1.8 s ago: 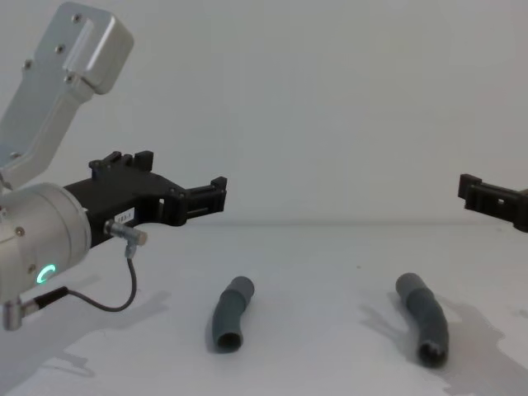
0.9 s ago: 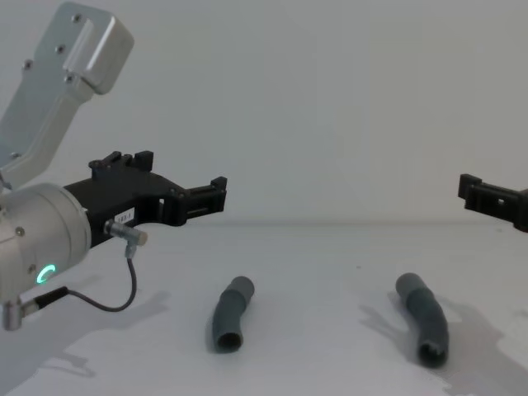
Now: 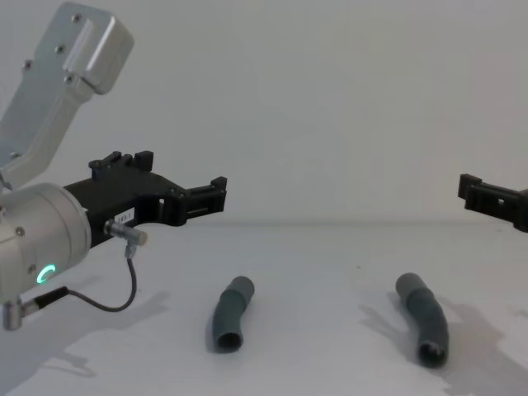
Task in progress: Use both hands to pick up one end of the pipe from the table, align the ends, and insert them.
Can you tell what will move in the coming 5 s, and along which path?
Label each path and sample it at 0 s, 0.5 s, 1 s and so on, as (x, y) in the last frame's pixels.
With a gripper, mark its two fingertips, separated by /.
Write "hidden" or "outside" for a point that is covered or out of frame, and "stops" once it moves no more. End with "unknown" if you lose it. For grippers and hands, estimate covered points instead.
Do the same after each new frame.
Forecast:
robot's left gripper: (152, 157)/(221, 185) (154, 165)/(223, 190) (161, 189)/(232, 211) (171, 222)/(243, 243) (193, 243)/(265, 262) (202, 253)/(275, 266) (206, 266)/(279, 275) (209, 271)/(281, 281) (211, 279)/(282, 290) (205, 283)/(277, 295) (203, 284)/(261, 293)

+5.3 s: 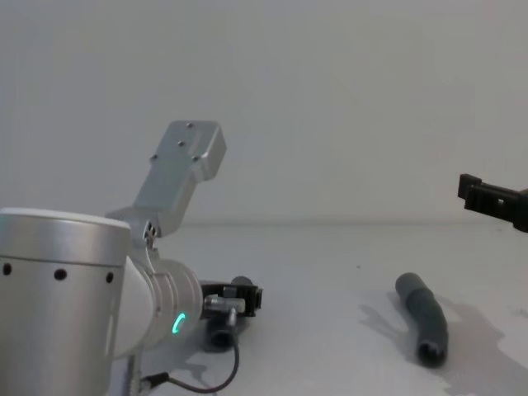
gray hose with white connector: (229, 311) (226, 314) (227, 296) (233, 261) (243, 223) (246, 215) (240, 222) (206, 242) (183, 252) (173, 255) (177, 257)
robot's left gripper: (213, 290)/(249, 295) (218, 302)/(243, 305) (221, 298)/(245, 301) (230, 245)/(253, 250) (245, 205)/(265, 212) (255, 196)/(273, 206) (253, 207)/(265, 219) (227, 229)/(230, 242) (198, 239)/(196, 254) (195, 240)/(195, 253) (199, 241)/(199, 255)
robot's right gripper: (464, 181)/outside (464, 180)/outside (464, 181)/outside (464, 180)/outside (464, 180)/outside (464, 180)/outside (464, 180)/outside (464, 180)/outside (464, 180)/outside (464, 180)/outside (455, 187)/outside

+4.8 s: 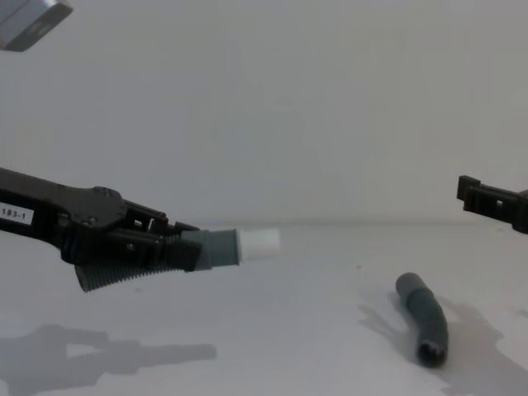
gray corrugated hose: (426, 318) (426, 318) (426, 318) (426, 318) (426, 318) (426, 318) (426, 318) (426, 318) (426, 318) (424, 308) (413, 271)
robot's right gripper: (463, 182)/outside (427, 205)/(502, 189) (399, 251)/(472, 227) (397, 270)/(468, 248) (397, 282)/(467, 262) (392, 295)/(462, 274) (383, 303)/(451, 281) (379, 309)/(445, 289) (399, 311)/(437, 300) (412, 306)/(429, 302) (399, 268)/(414, 262)

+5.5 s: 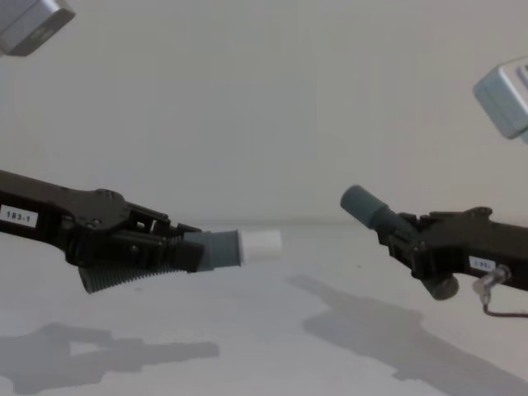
gray corrugated hose: (402, 237) (394, 204) (407, 200) (420, 196) (427, 197) (427, 207) (427, 216) (408, 227) (395, 239) (392, 245) (386, 246)
robot's right gripper: (384, 229)/(398, 221) (376, 198)/(388, 187) (381, 183)/(389, 167) (404, 189)/(407, 167) (442, 214)/(439, 185) (443, 229)/(438, 200) (427, 224)/(423, 197) (407, 234)/(404, 208) (394, 247)/(392, 222) (390, 251)/(387, 227) (385, 254)/(383, 230)

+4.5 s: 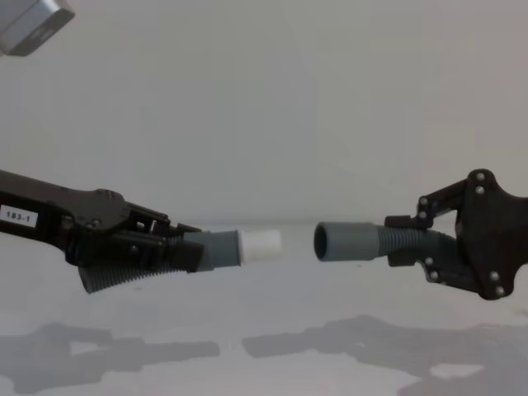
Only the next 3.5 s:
gray corrugated hose: (392, 245) (386, 246) (377, 247) (369, 248) (360, 249) (351, 247) (347, 245) (346, 244)
robot's right gripper: (390, 251)/(387, 227) (385, 254)/(383, 230) (376, 254)/(373, 230) (367, 255)/(365, 232) (358, 257)/(356, 233) (349, 255)/(346, 232) (343, 251)/(341, 227) (345, 250)/(343, 226)

